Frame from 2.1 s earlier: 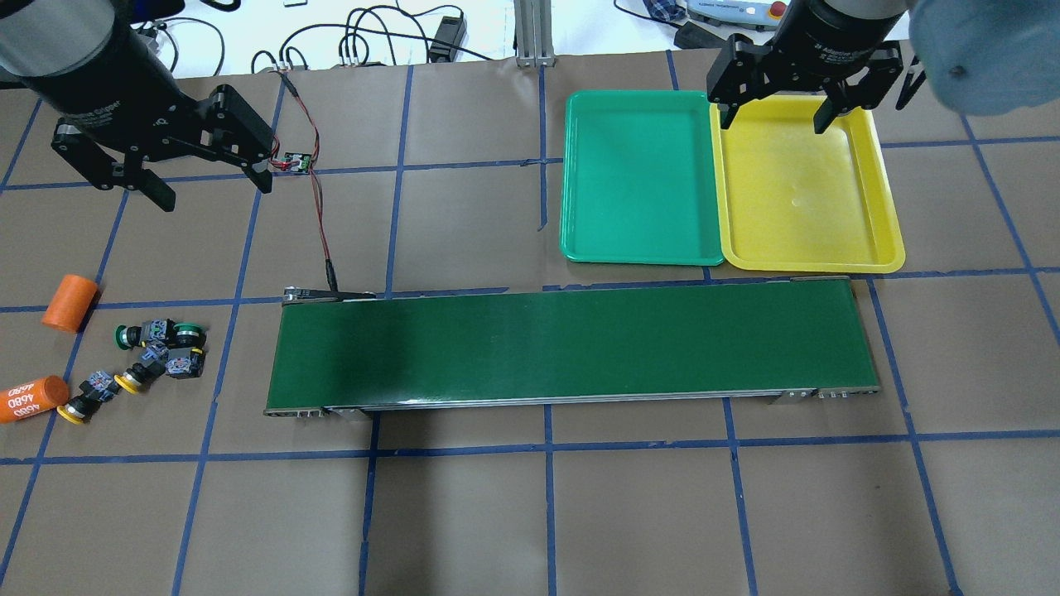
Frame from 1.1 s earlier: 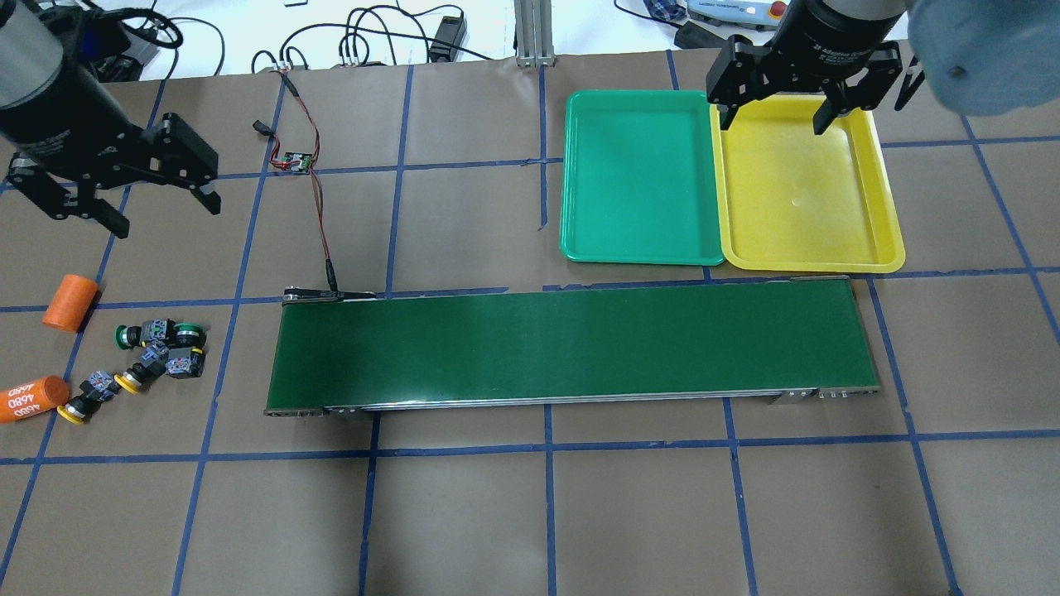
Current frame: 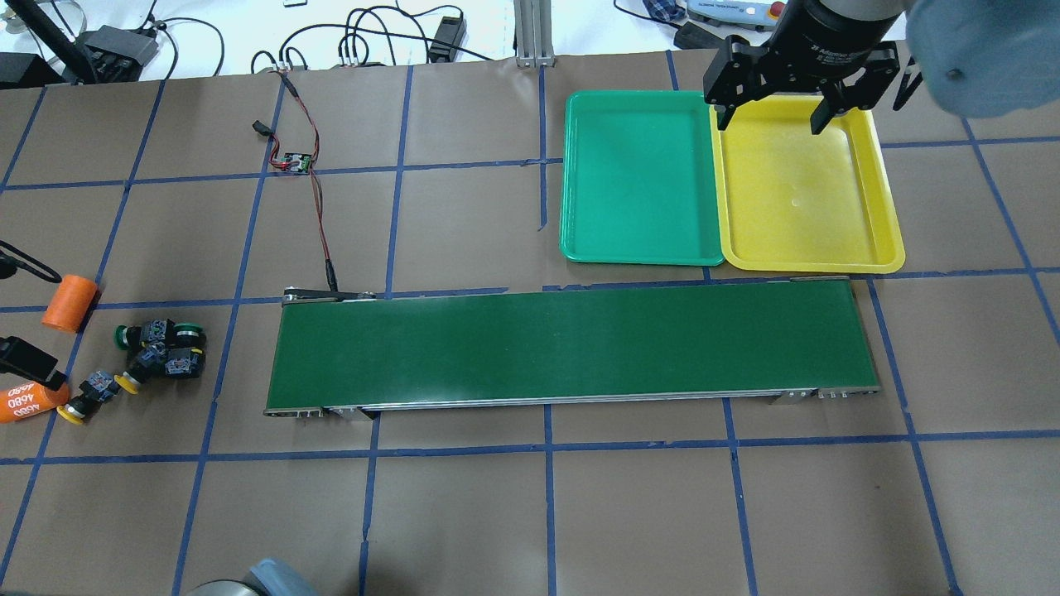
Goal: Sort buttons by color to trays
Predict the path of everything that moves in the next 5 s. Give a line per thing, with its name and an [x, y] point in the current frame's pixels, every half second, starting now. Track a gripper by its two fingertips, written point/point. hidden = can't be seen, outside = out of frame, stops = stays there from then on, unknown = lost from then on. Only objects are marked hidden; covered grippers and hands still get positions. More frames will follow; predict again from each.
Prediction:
yellow push button: [88, 397] [88, 397] [88, 397] [85, 391] [136, 334] [208, 303] [329, 345] [342, 348] [346, 348] [359, 349] [379, 348]
robot's left gripper: [8, 375]/[63, 389] [54, 373]/[87, 411] [75, 368]/[100, 408] [93, 370]/[104, 390] [102, 330]/[115, 351] [246, 266]/[250, 293] [357, 325]/[356, 354] [362, 320]/[354, 349] [364, 327]/[358, 355] [378, 325]/[370, 364] [358, 275]/[350, 341]

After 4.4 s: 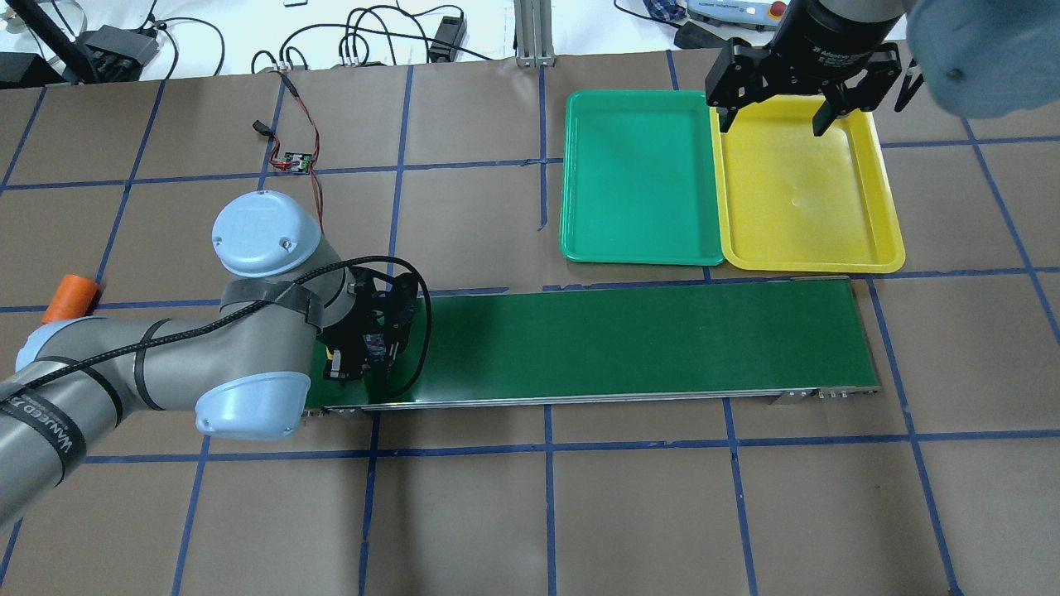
yellow push button: [356, 349] [377, 348] [397, 348] [414, 347] [430, 346] [447, 346] [462, 345] [475, 344] [494, 344] [511, 343] [521, 343]
green push button: hidden hidden hidden hidden [146, 334] [146, 334] [146, 334] [148, 335] [148, 331] [129, 311] [131, 304]
robot's left gripper: [376, 329]/[370, 362] [367, 282]/[358, 347] [244, 241]/[246, 305] [127, 264]/[129, 324] [116, 278]/[115, 335] [130, 279]/[129, 333] [148, 297]/[147, 350] [161, 309]/[159, 361] [170, 310]/[170, 356] [147, 300]/[149, 324] [160, 290]/[161, 317]
robot's right gripper: [727, 124]/[814, 128] [727, 124]/[813, 129] [726, 124]/[813, 128] [725, 124]/[811, 128] [726, 123]/[812, 127] [735, 121]/[822, 125] [733, 120]/[820, 124] [728, 117]/[817, 122] [711, 146]/[794, 134] [739, 200]/[802, 156] [764, 235]/[803, 176]

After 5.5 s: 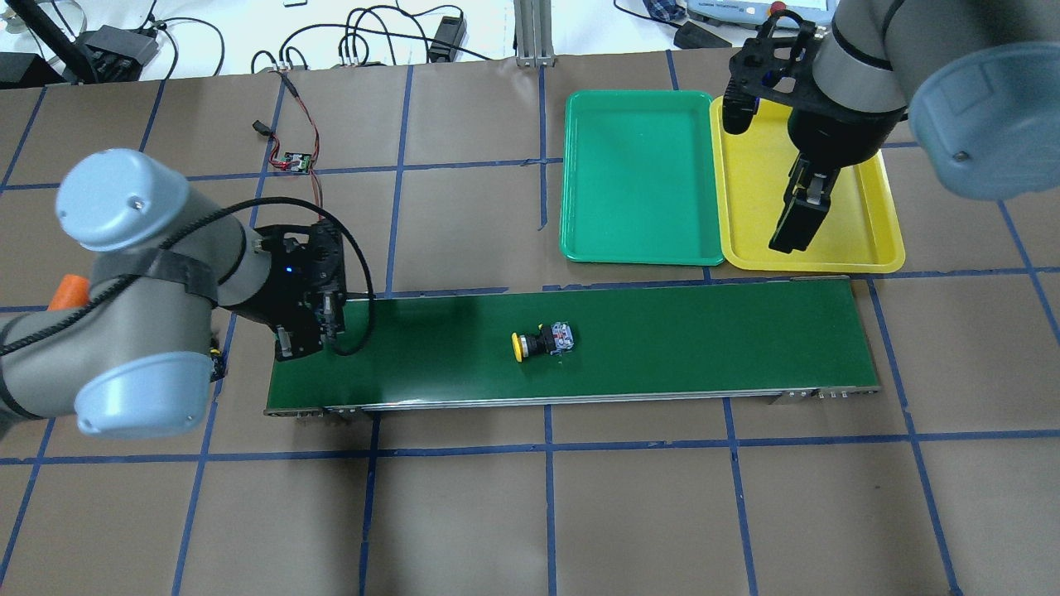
yellow push button: [543, 341] [558, 341] [572, 341] [586, 340] [601, 339] [618, 339] [636, 338] [653, 338] [670, 337] [687, 336] [704, 336]
green push button: [315, 315] [353, 337] [359, 339] [361, 339] [362, 339] [378, 339] [396, 338] [413, 338] [430, 337] [446, 336] [463, 335]
yellow push button: hidden hidden hidden hidden [161, 372] [161, 372] [161, 372] [161, 372] [161, 371] [161, 369] [166, 345]
robot's left gripper: [322, 305]/[324, 333] [371, 324]/[374, 351] [351, 320]/[353, 348] [342, 303]/[350, 360] [231, 265]/[244, 329] [70, 324]/[69, 385] [132, 316]/[129, 372] [170, 334]/[167, 390] [177, 344]/[176, 397] [176, 356]/[176, 380] [153, 332]/[155, 353]
robot's right gripper: [778, 245]/[799, 180] [786, 254]/[799, 187] [786, 266]/[793, 200] [798, 284]/[784, 220] [779, 308]/[758, 245] [758, 317]/[746, 254] [730, 314]/[725, 253] [726, 326]/[710, 267] [721, 344]/[703, 286] [716, 352]/[698, 295] [714, 346]/[697, 293]

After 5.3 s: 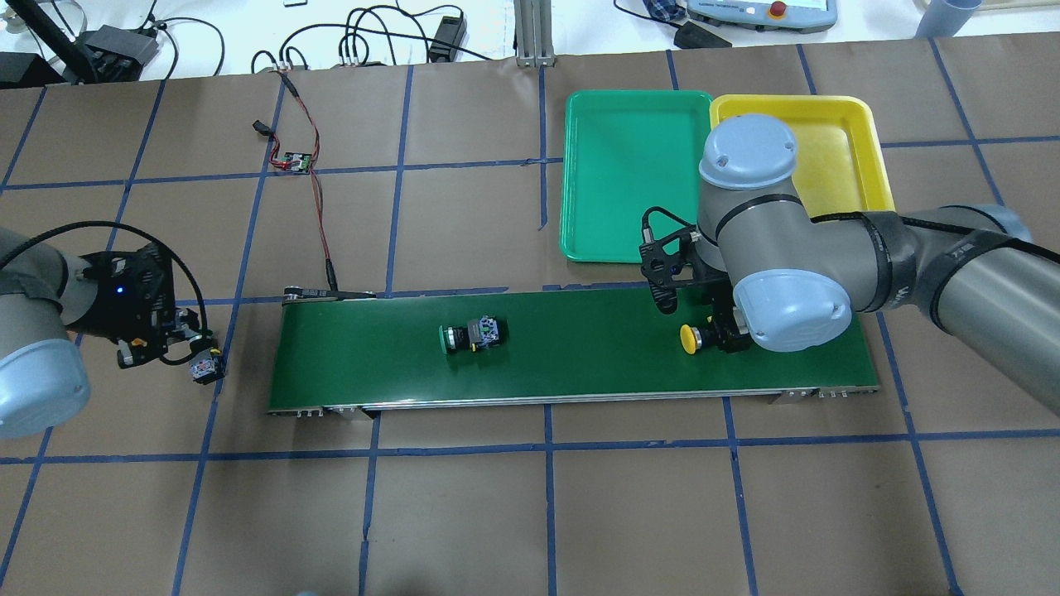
yellow push button: [714, 336] [725, 337] [750, 289] [791, 215] [807, 206] [808, 215] [808, 215] hidden hidden hidden [808, 215]
green push button: [472, 334] [485, 334] [502, 333] [517, 333] [532, 333] [548, 332] [564, 331] [580, 330] [597, 330] [610, 329] [624, 329]
yellow push button: [169, 329] [269, 329] [337, 344] [360, 348] [374, 348] [391, 348] [408, 347] [425, 347] [441, 346] [455, 346] [469, 345]
robot's left gripper: [178, 316]/[180, 338] [294, 304]/[293, 327] [356, 334]/[355, 357] [351, 313]/[352, 368] [253, 254]/[264, 317] [180, 280]/[221, 318] [159, 329]/[219, 332] [160, 374]/[222, 354] [171, 375]/[230, 357] [188, 363]/[218, 355] [178, 350]/[204, 343]
robot's right gripper: [726, 346]/[711, 300] [753, 347]/[743, 319] [771, 309]/[762, 284] [824, 216]/[822, 191] [835, 207]/[835, 177] [832, 210]/[831, 158] [814, 227]/[809, 169] [773, 282]/[763, 220] [727, 314]/[718, 251] [679, 326]/[671, 263] [669, 339]/[664, 277]

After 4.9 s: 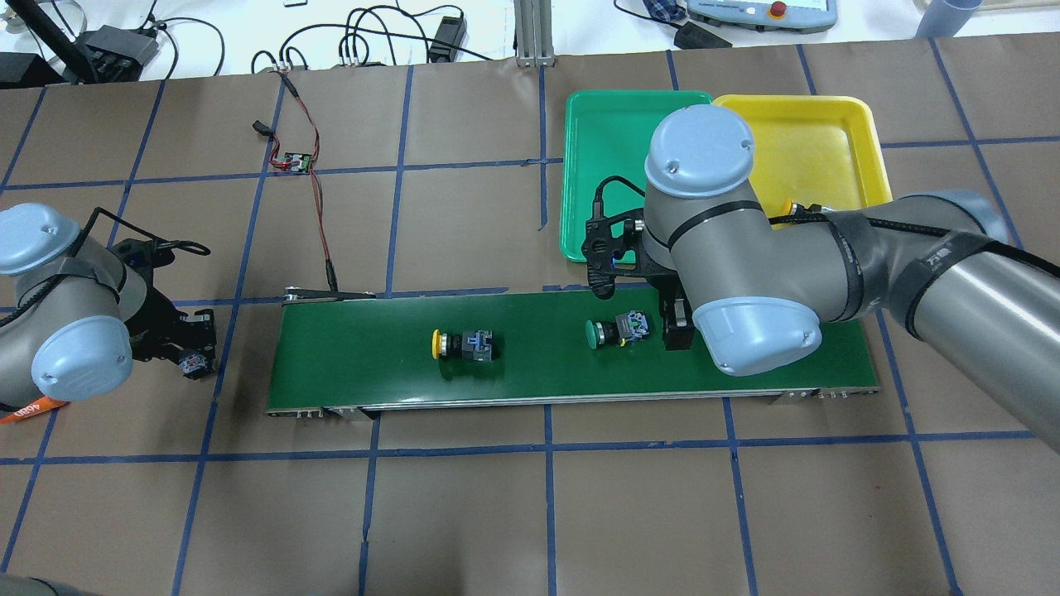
green push button: [618, 329] [637, 329] [654, 329] [673, 323] [681, 283] [666, 199] [659, 200] [653, 201] [648, 202] hidden hidden
yellow push button: [462, 346] [484, 344] [499, 343] [515, 343] [527, 343] [542, 341] [559, 340] [576, 340] [593, 339] [603, 339] [624, 338]
green push button: [192, 353] [207, 328] [314, 310] [356, 323] [360, 332] [365, 336] [383, 336] [400, 336] [418, 336] [428, 336] [447, 336]
robot's left gripper: [183, 354]/[209, 348] [194, 336]/[220, 324] [311, 323]/[333, 305] [373, 337]/[390, 314] [361, 348]/[378, 326] [362, 362]/[393, 320] [271, 341]/[329, 296] [101, 364]/[168, 336] [0, 406]/[61, 392] outside/[21, 415] outside/[17, 416]
robot's right gripper: [670, 337]/[665, 274] [665, 344]/[659, 284] [669, 352]/[661, 297] [682, 351]/[674, 311] [692, 286]/[688, 260] [675, 204]/[673, 180] [669, 197]/[666, 162] [674, 204]/[670, 153] [690, 280]/[682, 218] [675, 344]/[663, 285] [667, 365]/[654, 307]

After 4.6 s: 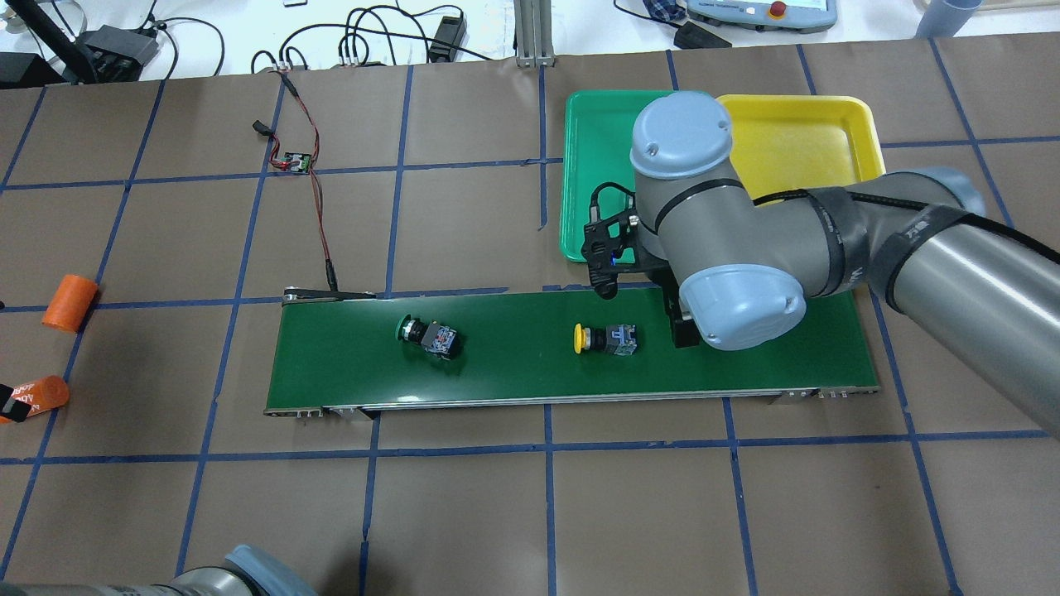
yellow push button: [605, 339] [627, 338] [644, 332] [660, 326] [714, 221] [764, 175] [780, 212] [780, 212] hidden hidden hidden
green push button: [429, 336] [450, 336] [467, 335] [483, 334] [496, 334] [510, 332] [527, 331] [542, 331] [560, 331] [576, 330] [593, 329]
orange cylinder with white text: [33, 399] [33, 399] [35, 402] [36, 405] [36, 392] [76, 357] [203, 311] [271, 333] [324, 349] [334, 347] [347, 345]
robot's left gripper: outside/[20, 416] outside/[19, 416] [11, 381]/[27, 429] [17, 398]/[30, 434] [14, 392]/[24, 419] [63, 331]/[68, 362] [202, 293]/[195, 327] [287, 320]/[281, 355] [314, 334]/[311, 368] [320, 332]/[317, 367] [323, 316]/[319, 376]
robot's right gripper: [671, 349]/[659, 290] [667, 367]/[654, 309] [669, 367]/[657, 318] [679, 340]/[674, 319] [740, 215]/[737, 194] [787, 176]/[786, 153] [790, 197]/[788, 142] [780, 274]/[771, 209] [769, 322]/[751, 257] [727, 339]/[716, 278] [722, 342]/[714, 281]

